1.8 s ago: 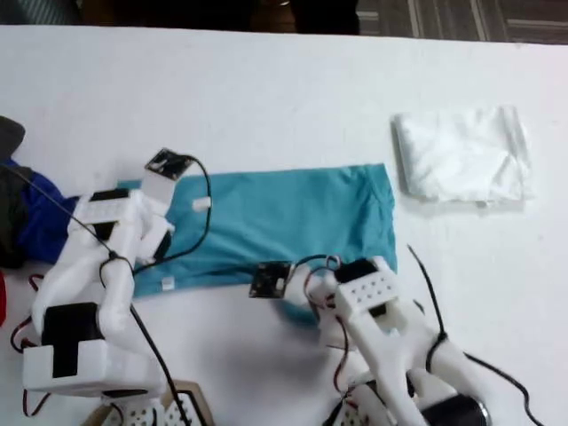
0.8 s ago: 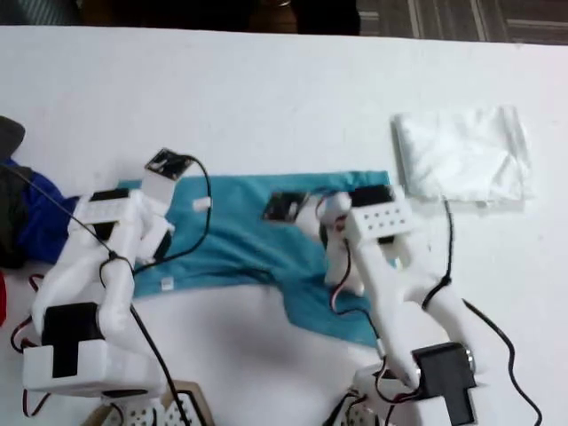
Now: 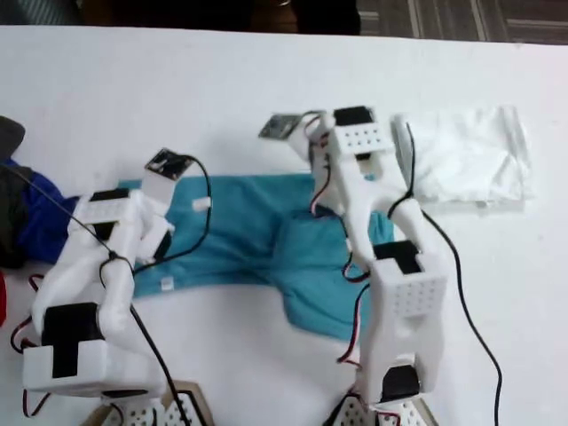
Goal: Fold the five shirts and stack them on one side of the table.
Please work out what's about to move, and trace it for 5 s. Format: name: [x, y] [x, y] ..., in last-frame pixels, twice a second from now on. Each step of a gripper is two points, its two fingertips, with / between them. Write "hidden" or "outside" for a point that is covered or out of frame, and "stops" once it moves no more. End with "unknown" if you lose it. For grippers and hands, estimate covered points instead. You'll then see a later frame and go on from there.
teal shirt: [267, 243] [267, 243] [267, 243] [267, 243] [267, 243] [266, 242] [260, 235] [255, 228] stops
right gripper: [335, 212]/[343, 209] [327, 242]/[341, 235] [321, 277]/[339, 266] [319, 323]/[336, 310] [324, 329]/[336, 320] [326, 316]/[333, 311] [331, 271]/[338, 266] [335, 226]/[343, 222] [335, 190]/[349, 185] [362, 183]/[380, 175] [368, 225]/[389, 216]

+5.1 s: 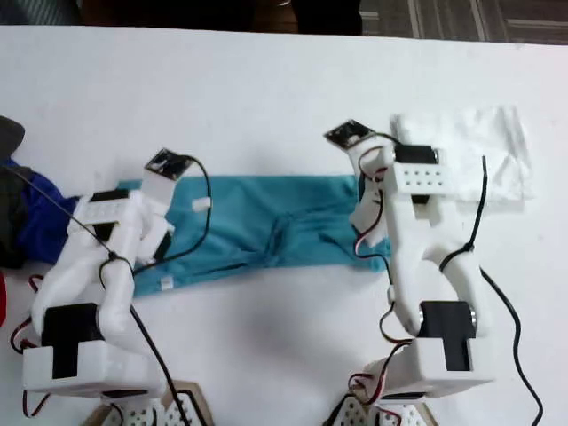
left gripper: [164, 238]/[149, 233] [164, 238]/[149, 233] [164, 238]/[149, 233] [164, 238]/[149, 233] [164, 238]/[149, 233] [164, 238]/[149, 233] [164, 238]/[149, 233] [161, 240]/[146, 236] [116, 250]/[102, 247] [83, 262]/[70, 261] [72, 265]/[59, 266]
right gripper: [368, 236]/[389, 226] [364, 230]/[381, 222] [361, 224]/[373, 217] [357, 217]/[365, 213] [355, 197]/[363, 193] [355, 185]/[364, 181] [362, 215]/[376, 209] [381, 239]/[397, 232] [323, 226]/[339, 218] [265, 242]/[279, 233] [249, 243]/[262, 233]

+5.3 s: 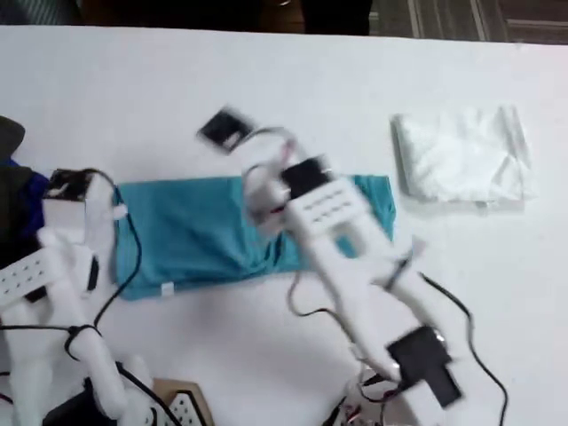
teal shirt: [253, 229] [253, 229] [254, 229] [250, 229] [233, 229] [251, 228] [268, 226] [284, 225] [292, 226] stops
left gripper: [80, 260]/[66, 259] [124, 243]/[91, 238] [141, 251]/[106, 247] [144, 247]/[127, 242] [123, 238]/[114, 235] [185, 219]/[177, 214] [247, 199]/[239, 193] [303, 205]/[295, 199] [331, 208]/[318, 197] [335, 202]/[312, 183] [305, 200]/[281, 183]
right gripper: [272, 222]/[287, 213] [395, 209]/[411, 204] [405, 227]/[421, 223] [407, 232]/[423, 228] [415, 252]/[431, 249] [414, 264]/[430, 263] [414, 276]/[430, 276] stops

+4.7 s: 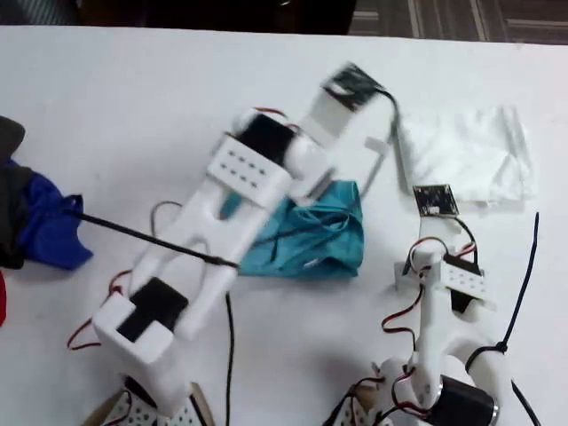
left gripper: [315, 189]/[289, 170] [298, 208]/[275, 192] [330, 241]/[307, 225] [320, 243]/[307, 233] [329, 244]/[320, 237] [346, 246]/[336, 236] [340, 245]/[320, 225] [314, 225]/[292, 207] [324, 206]/[309, 194] [338, 184]/[330, 178] [343, 179]/[332, 172]
right gripper: [414, 279]/[430, 279] [414, 279]/[430, 279] [427, 278]/[443, 280] stops

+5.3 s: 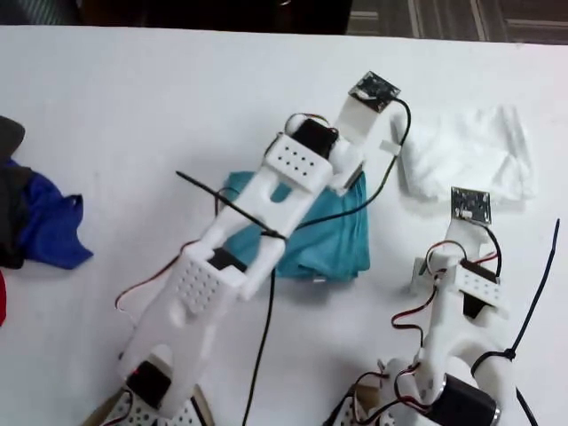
left gripper: [346, 183]/[334, 175] [295, 163]/[280, 155] [243, 142]/[226, 136] [205, 174]/[188, 170] [170, 219]/[155, 217] [135, 264]/[122, 264] stops
right gripper: [431, 278]/[447, 280] [433, 273]/[449, 275] [435, 269]/[451, 271] [404, 268]/[420, 266] [365, 267]/[380, 262] [326, 266]/[341, 257] [333, 266]/[348, 257] [313, 270]/[329, 260] [321, 264]/[335, 256] [342, 252]/[355, 245] [347, 252]/[363, 245]

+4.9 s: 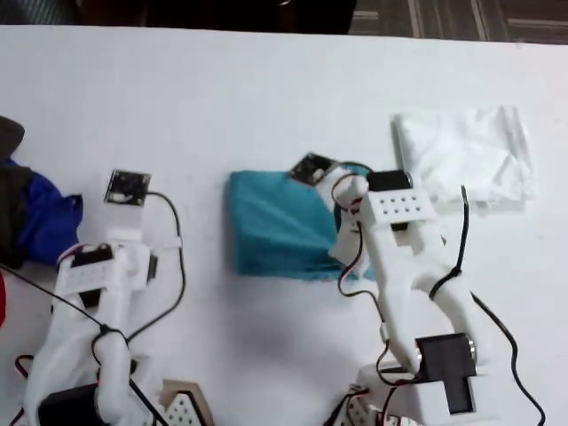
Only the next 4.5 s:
teal shirt: [301, 224] [301, 224] [301, 224] [301, 224] [301, 224] [358, 188] [414, 153] [452, 134] [461, 139] [470, 145]
right gripper: [344, 258]/[359, 251] [355, 226]/[376, 218] [347, 220]/[373, 212] [333, 221]/[366, 212] [319, 221]/[359, 213] [378, 188]/[406, 183] [436, 154]/[452, 152] [475, 135]/[487, 136] [488, 138]/[505, 141] [501, 140]/[524, 146]

